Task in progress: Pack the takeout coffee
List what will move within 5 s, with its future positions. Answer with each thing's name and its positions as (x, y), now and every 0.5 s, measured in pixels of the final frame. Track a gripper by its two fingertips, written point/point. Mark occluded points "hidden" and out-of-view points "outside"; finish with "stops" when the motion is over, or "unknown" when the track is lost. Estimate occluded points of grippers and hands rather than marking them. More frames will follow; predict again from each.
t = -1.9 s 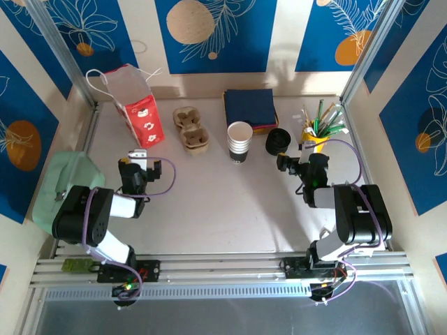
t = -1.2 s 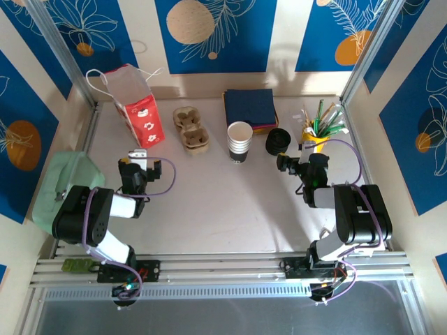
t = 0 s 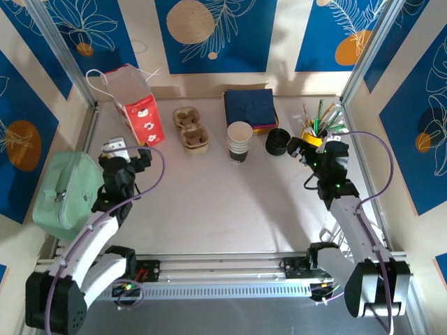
green paper cup: (239, 137) (239, 137) (239, 137) (239, 137) (239, 137) (239, 137) (238, 137) (238, 136) (237, 129) (234, 130) (229, 146)
robot's left gripper: (113, 151)/(140, 144) (131, 152)/(155, 147) (140, 147)/(163, 144) (141, 148)/(164, 144) stops
robot's right gripper: (295, 141)/(316, 149) (267, 138)/(288, 145) (254, 128)/(273, 133) (250, 128)/(261, 130) (250, 131)/(258, 133) (250, 133)/(255, 134) (251, 133)/(253, 133) (251, 133)/(252, 133) (252, 124)/(252, 124) (254, 115)/(255, 115) (242, 147)/(242, 147)

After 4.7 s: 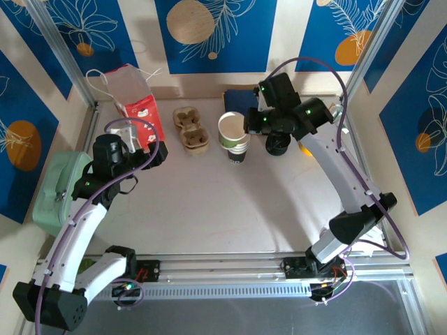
green paper cup: (233, 130) (227, 157) (222, 184) (218, 193) stops
robot's right gripper: (248, 125)/(249, 125) (241, 160)/(242, 160) (236, 182)/(236, 182) (232, 186)/(233, 186) (230, 187)/(232, 187) (230, 188)/(235, 187) (232, 174)/(241, 173) (254, 151)/(264, 152) (268, 126)/(279, 130) stops

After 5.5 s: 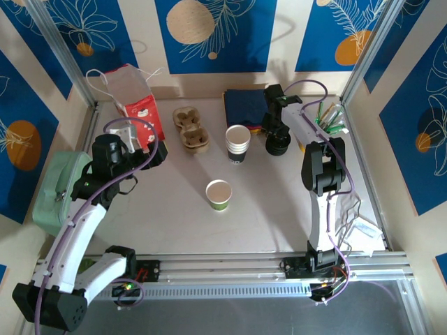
black plastic lid: (279, 138) (279, 138) (279, 138) (279, 138) (279, 134) (280, 128) (252, 124) (228, 127) (220, 128) (219, 129) (219, 131)
robot's left gripper: (140, 151)/(163, 146) (140, 151)/(163, 146) (140, 152)/(163, 146) (140, 152)/(163, 146) (140, 153)/(163, 147) (141, 152)/(164, 147) (171, 141)/(192, 145) (208, 140)/(228, 148) (213, 134)/(227, 140) (215, 132)/(226, 136) (215, 135)/(221, 138)
robot's right gripper: (270, 133)/(278, 136) (271, 132)/(278, 135) (270, 134)/(276, 136) (270, 134)/(275, 135) (269, 132)/(272, 134) (270, 122)/(272, 123) (248, 113)/(248, 113) (220, 119)/(220, 120) (214, 121)/(214, 121) stops

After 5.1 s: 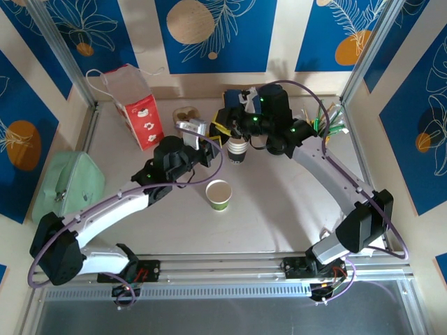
black plastic lid: (219, 132) (215, 134) (205, 140) (198, 147) (199, 150) (200, 154) (201, 155) (201, 154) (203, 155) (205, 152) (214, 145)
robot's left gripper: (214, 136)/(220, 138) (210, 136)/(213, 138) (194, 143)/(196, 142) (191, 155)/(193, 154) (192, 161)/(194, 158) (193, 160)/(195, 158) (193, 160)/(195, 157) (193, 159)/(195, 157) (178, 157)/(186, 146) (156, 150)/(172, 145) (154, 152)/(173, 150)
robot's right gripper: (214, 119)/(217, 124) (230, 114)/(235, 119) (242, 133)/(250, 129) (226, 167)/(231, 154) (212, 173)/(215, 159) (210, 169)/(212, 159) (210, 166)/(211, 159) (210, 164)/(210, 163) (214, 164)/(214, 164) (216, 161)/(216, 161) (224, 151)/(224, 151)

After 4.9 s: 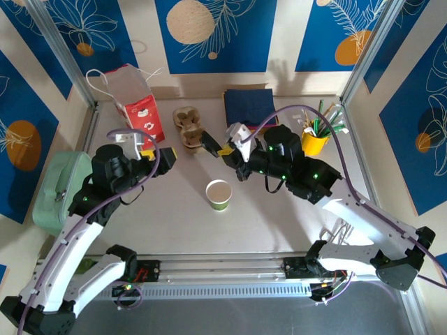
black plastic lid: (211, 144) (223, 150) (229, 161) (227, 177) (226, 187) (223, 191) (221, 189) (220, 190) stops
robot's left gripper: (153, 151)/(173, 149) (155, 153)/(175, 152) (156, 157)/(176, 155) (158, 159)/(177, 157) (159, 160)/(177, 157) stops
robot's right gripper: (222, 151)/(222, 151) (235, 150)/(235, 150) (240, 161)/(240, 161) (238, 175)/(238, 175) (235, 184)/(235, 184) (233, 188)/(233, 188) (231, 185)/(231, 185) (230, 185)/(231, 187) (230, 186)/(232, 188) (231, 189)/(233, 192) (231, 191)/(234, 194)

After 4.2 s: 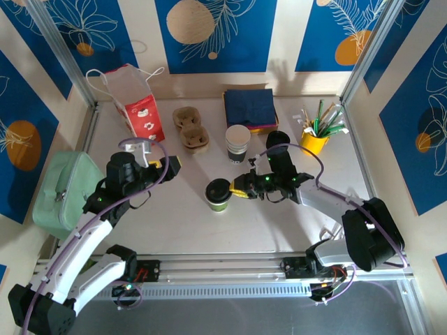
robot's left gripper: (158, 162)/(177, 159) (159, 162)/(177, 159) (163, 165)/(182, 162) (184, 178)/(198, 177) (200, 188)/(211, 188) (203, 190)/(213, 191) (204, 192)/(213, 193) (203, 191)/(214, 192) (203, 187)/(213, 188) stops

